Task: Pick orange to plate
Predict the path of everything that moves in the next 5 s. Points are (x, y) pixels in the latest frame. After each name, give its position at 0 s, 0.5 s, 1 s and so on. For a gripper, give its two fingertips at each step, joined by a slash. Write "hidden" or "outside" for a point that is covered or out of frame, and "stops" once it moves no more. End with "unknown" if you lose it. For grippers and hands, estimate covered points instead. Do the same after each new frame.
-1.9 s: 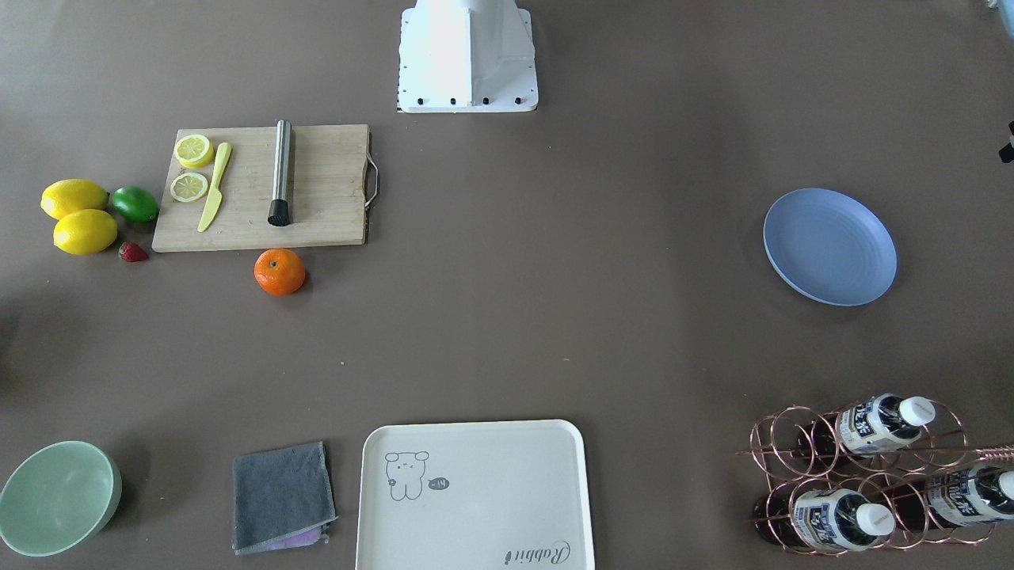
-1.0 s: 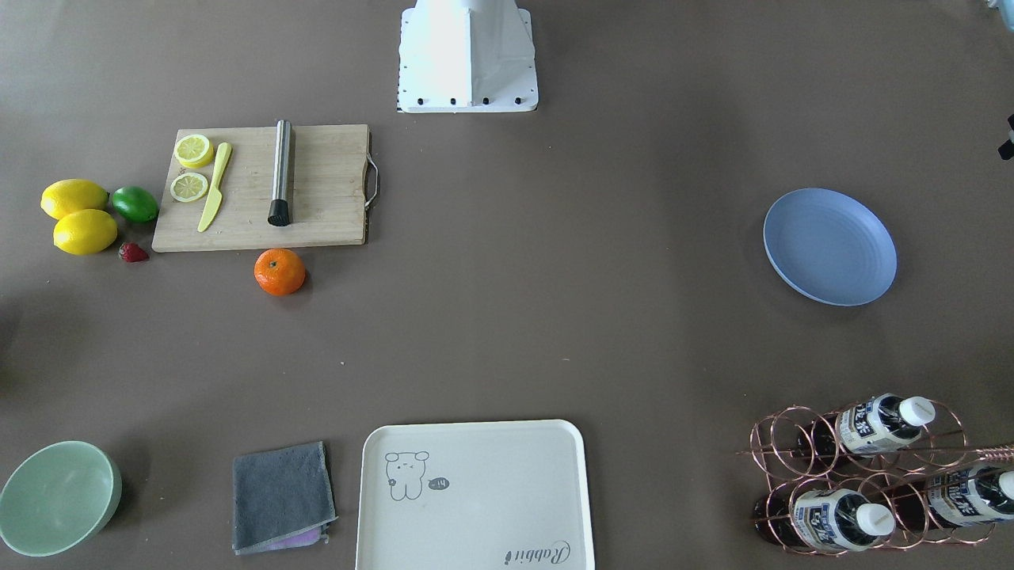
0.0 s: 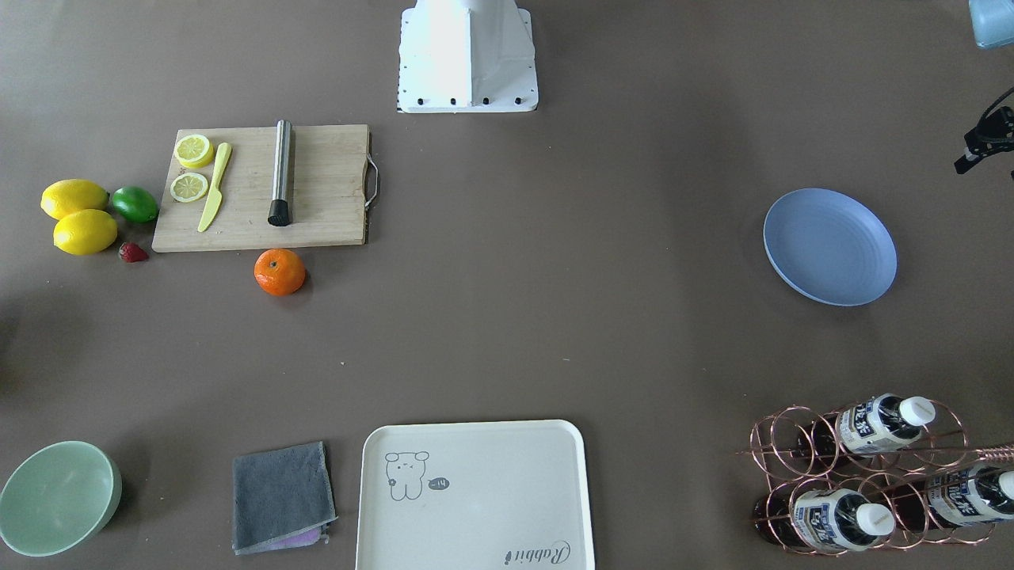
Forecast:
blue plate: (830, 247) (830, 247) (830, 247) (830, 247) (825, 248) (792, 253) (741, 253) (633, 236) (525, 220) (488, 212) (480, 211)
robot's left gripper: (1012, 179)/(960, 170) (969, 228)/(920, 222) (931, 253)/(884, 251) (908, 256)/(872, 254) (895, 255)/(866, 253) (874, 253)/(871, 252) (801, 243)/(799, 243) (669, 226)/(668, 227) (575, 206)/(573, 207) (545, 198)/(543, 198) (543, 197)/(541, 197)
robot's right gripper: outside outside outside outside outside outside outside (96, 245)/(30, 261) (245, 252)/(186, 264) (288, 258)/(231, 268) (303, 267)/(248, 275)

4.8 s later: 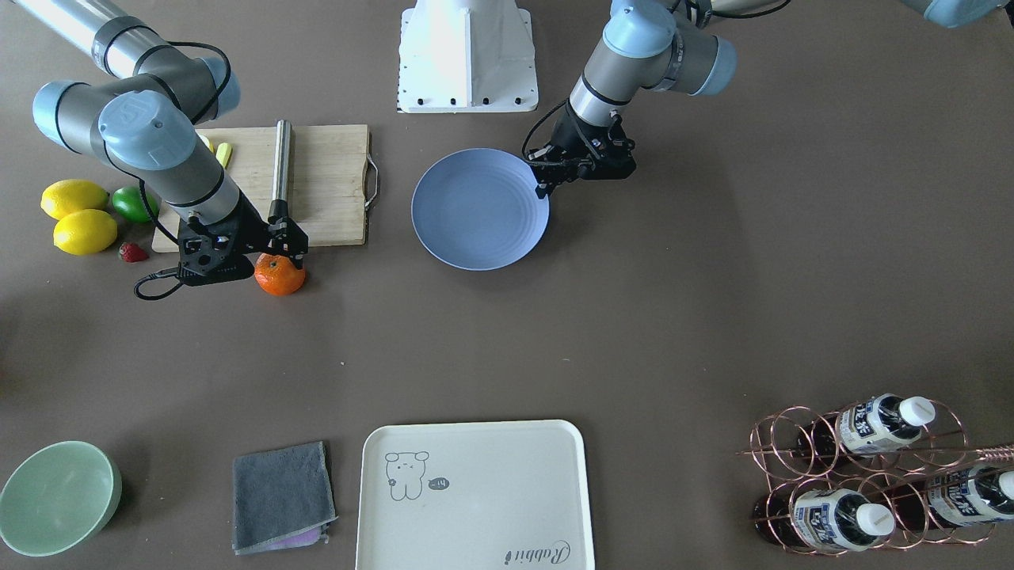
orange: (279, 272) (280, 272) (323, 263) (371, 252) (452, 205) (469, 202) stops
robot's left gripper: (543, 197)/(541, 197) (544, 197)/(541, 197) (553, 196)/(532, 196) (598, 207)/(564, 207) (671, 227)/(635, 226) (683, 229)/(646, 228) (685, 230)/(648, 229) (722, 232)/(684, 232) (864, 213)/(826, 211) (986, 186)/(936, 180) outside/(974, 176)
robot's right gripper: (298, 267)/(242, 275) (308, 268)/(253, 275) (310, 270)/(266, 276) (391, 252)/(347, 256) (475, 204)/(433, 208) (493, 202)/(454, 205) (501, 203)/(454, 207) (461, 212)/(406, 216) (247, 244)/(183, 256) (13, 236)/outside outside

